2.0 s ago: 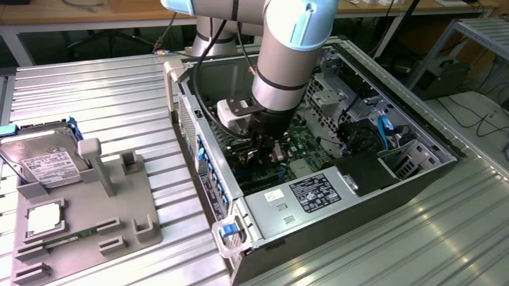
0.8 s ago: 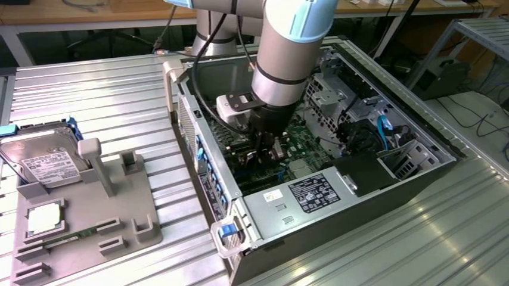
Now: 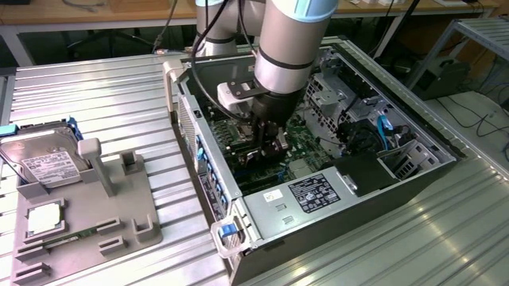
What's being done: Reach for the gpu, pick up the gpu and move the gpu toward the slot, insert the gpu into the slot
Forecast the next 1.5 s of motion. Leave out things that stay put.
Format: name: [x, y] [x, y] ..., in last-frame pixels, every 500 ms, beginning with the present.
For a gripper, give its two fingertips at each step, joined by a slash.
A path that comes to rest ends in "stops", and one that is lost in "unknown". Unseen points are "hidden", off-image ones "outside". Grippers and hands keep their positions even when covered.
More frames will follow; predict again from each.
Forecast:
gripper: [256, 147]/[261, 158] [258, 142]/[264, 153] [260, 145]/[262, 150] [261, 147]/[261, 147]

